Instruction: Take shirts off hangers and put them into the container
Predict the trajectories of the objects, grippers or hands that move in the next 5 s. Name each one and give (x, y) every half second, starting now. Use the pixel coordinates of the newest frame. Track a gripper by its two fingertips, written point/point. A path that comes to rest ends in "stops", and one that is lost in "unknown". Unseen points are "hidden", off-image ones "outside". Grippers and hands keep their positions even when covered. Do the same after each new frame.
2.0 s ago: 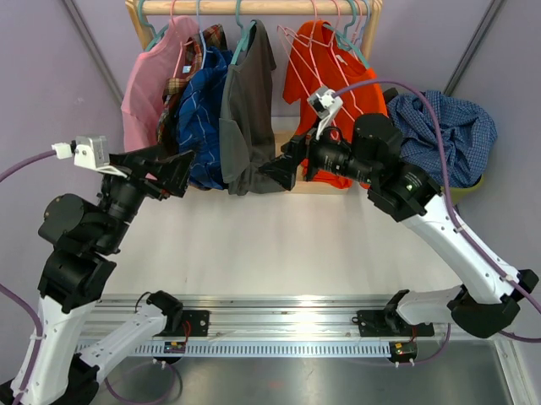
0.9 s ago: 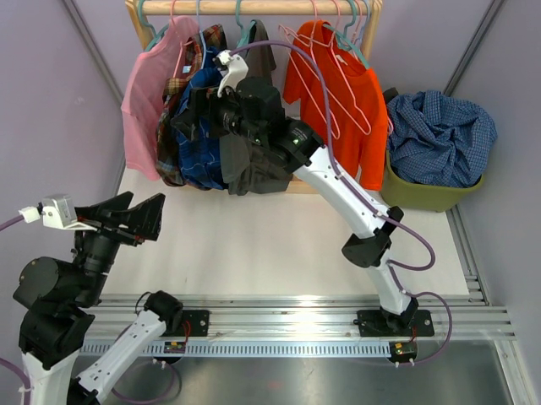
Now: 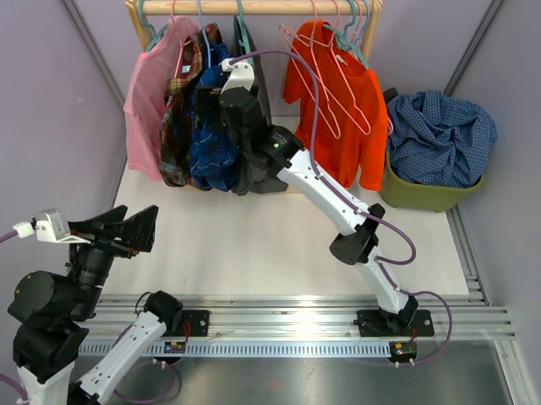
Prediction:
blue plaid shirt: (213, 125) (233, 129) (243, 127) (253, 124) (263, 132) (302, 197) (309, 245) (310, 245) (310, 245) (305, 243) (291, 231)
light blue wire hanger: (210, 74) (249, 74) (252, 75) (254, 76) (260, 87) (297, 148) (293, 197) (295, 194) (292, 196) (285, 190) (268, 177)
red-brown plaid shirt: (187, 110) (194, 113) (195, 116) (197, 118) stops
dark grey T-shirt: (254, 116) (270, 115) (276, 115) (282, 116) (287, 115) (292, 110) stops
robot's left gripper: (126, 205)/(155, 205) (129, 206)/(158, 205) (133, 205)/(161, 204) (139, 202)/(167, 201) (142, 198)/(170, 197) (160, 179)/(186, 182) (243, 162)/(260, 177) (267, 161)/(289, 175) (291, 163)/(299, 168) (292, 147)/(293, 148) (263, 127)/(265, 128)
robot's right gripper: (196, 108)/(231, 106) (218, 108)/(231, 106) (223, 111)/(235, 106) (245, 115)/(256, 105) (241, 133)/(249, 119) (305, 214)/(307, 197) (301, 247)/(302, 235) (302, 246)/(304, 234) (300, 250)/(301, 239) (301, 255)/(308, 224) (324, 238)/(343, 210)

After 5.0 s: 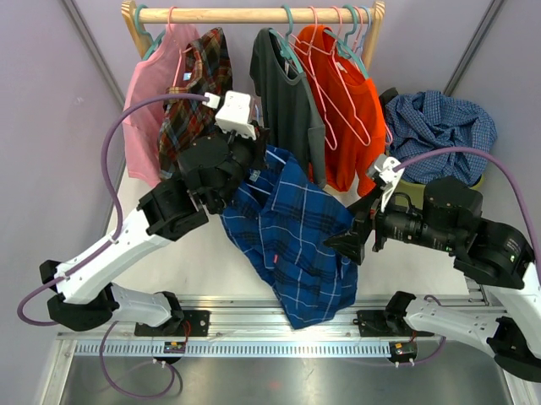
blue plaid shirt: (292, 231) (285, 221) (279, 211) (288, 218) (296, 225) (299, 234) (300, 240) stops
light blue wire hanger: (269, 177) (255, 169) (241, 160) (239, 178) (237, 196) (262, 218) (285, 230) (290, 229) (290, 216) (287, 196) (283, 172)
robot's left gripper: (264, 128)/(266, 129) (257, 124)/(258, 124) (234, 106)/(236, 106) (202, 111)/(204, 111) (230, 143)/(232, 143) (245, 165)/(246, 166) (283, 185)/(284, 185) (295, 187)/(296, 187) (292, 177)/(294, 177) (281, 168)/(309, 180) (206, 165)/(238, 174)
robot's right gripper: (323, 239)/(341, 211) (315, 241)/(333, 223) (341, 234)/(341, 234) (386, 212)/(386, 212) (376, 214)/(376, 214) (359, 221)/(359, 221) (335, 229)/(363, 213) (337, 229)/(362, 208) (317, 245)/(332, 231) (323, 240)/(323, 240) (317, 209)/(317, 209)

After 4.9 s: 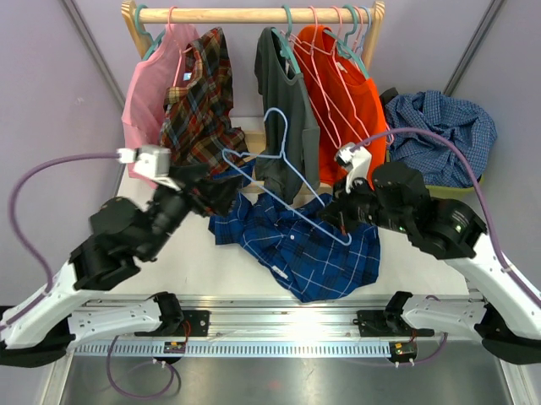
blue plaid shirt: (303, 241) (303, 241) (303, 241) (303, 241) (303, 241) (303, 241) (303, 241) (302, 241) (281, 234) (258, 227) (247, 226)
light blue wire hanger: (285, 179) (267, 124) (262, 83) (266, 72) (273, 76) (270, 78) (273, 78) (270, 78) stops
robot's left gripper: (212, 165)/(244, 175) (210, 192)/(241, 198) (205, 200)/(235, 205) (201, 203)/(230, 207) (201, 203)/(231, 207) (203, 204)/(234, 207) (228, 229)/(259, 235) (227, 231)/(257, 237) (207, 226)/(238, 228) (194, 229)/(224, 228) (194, 230)/(224, 229)
robot's right gripper: (319, 213)/(319, 213) (285, 150)/(285, 150) (272, 116)/(272, 116) (278, 102)/(278, 102) (273, 116)/(289, 114) (290, 155)/(325, 146) (326, 218)/(359, 216) (331, 242)/(362, 247) (311, 255)/(337, 262) (266, 245)/(287, 249) (231, 242)/(257, 237)

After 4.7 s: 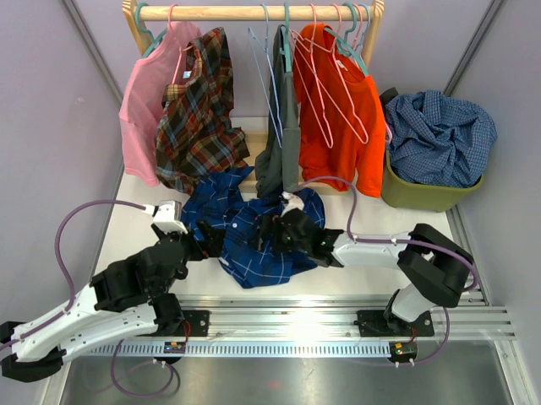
blue plaid shirt: (253, 228) (242, 225) (232, 222) (231, 215) (232, 211) (273, 225) (327, 236) (391, 203) (453, 202) (451, 196) (430, 167)
dark grey T-shirt: (281, 116) (275, 116) (270, 116) (271, 116) (274, 116) (284, 116) (294, 115) stops
robot's left gripper: (194, 230)/(224, 229) (194, 231)/(224, 229) (192, 232)/(220, 230) (186, 235)/(214, 232) (190, 234)/(218, 231) (191, 232)/(220, 230) (201, 224)/(231, 224) (210, 216)/(240, 218) (219, 214)/(250, 218) (232, 209)/(261, 215) (230, 207)/(258, 213)
robot's right gripper: (250, 242)/(273, 242) (223, 243)/(249, 235) (199, 232)/(224, 220) (206, 221)/(230, 211) (226, 213)/(226, 213) (282, 235)/(282, 235) (349, 223)/(349, 223) (438, 177)/(438, 177) (522, 173)/(522, 173) (525, 159)/(525, 159) (483, 106)/(483, 106)

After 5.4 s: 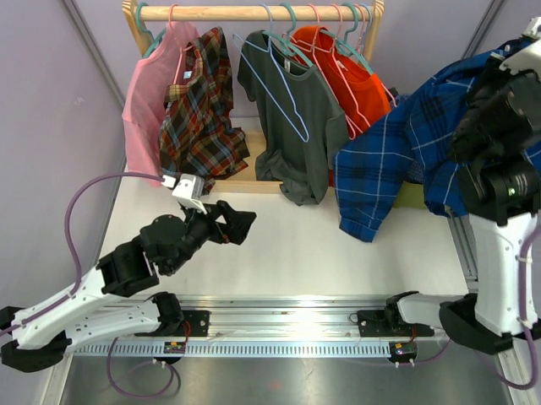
blue plaid shirt: (435, 139) (445, 126) (455, 91) (461, 56) (469, 79) (450, 107) (441, 121) (441, 127) stops
robot's left gripper: (226, 207)/(254, 213) (216, 207)/(243, 212) (215, 208)/(244, 212) (219, 207)/(249, 211) (212, 213)/(241, 216) (215, 220)/(243, 223) (218, 220)/(246, 222) (219, 220)/(247, 222) (217, 219)/(245, 222) (215, 215)/(243, 221) (203, 211)/(231, 216)
robot's right gripper: (507, 66)/(507, 66) (505, 65)/(505, 65) outside outside outside (442, 77)/(442, 77) (417, 142)/(417, 142) (417, 144)/(419, 145) (422, 115)/(447, 133) (401, 93)/(436, 94) (267, 140)/(294, 121)

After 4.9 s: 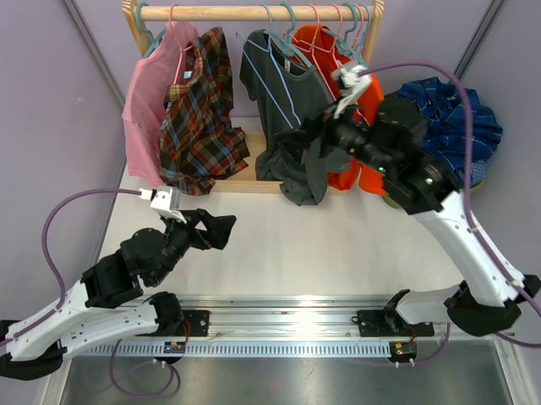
pink wire hanger: (185, 79) (185, 79) (185, 79) (185, 79) (185, 79) (187, 79) (189, 78) (198, 75) stops
robot's left gripper: (206, 211)/(234, 216) (178, 193)/(178, 193) (158, 119)/(158, 119) (174, 105)/(174, 105) (175, 112)/(175, 112) (151, 101)/(151, 101) (175, 98)/(175, 98) (208, 98)/(208, 98) (215, 101)/(215, 101) (201, 99)/(201, 99) (203, 90)/(203, 90)
robot's right gripper: (277, 134)/(304, 116) (252, 139)/(252, 139) (247, 176)/(247, 176) (259, 177)/(259, 177) (260, 180)/(260, 180) (258, 185)/(258, 185) (261, 182)/(261, 182) (263, 180)/(263, 180) (235, 156)/(259, 139) (221, 132)/(243, 119) (223, 136)/(242, 124)

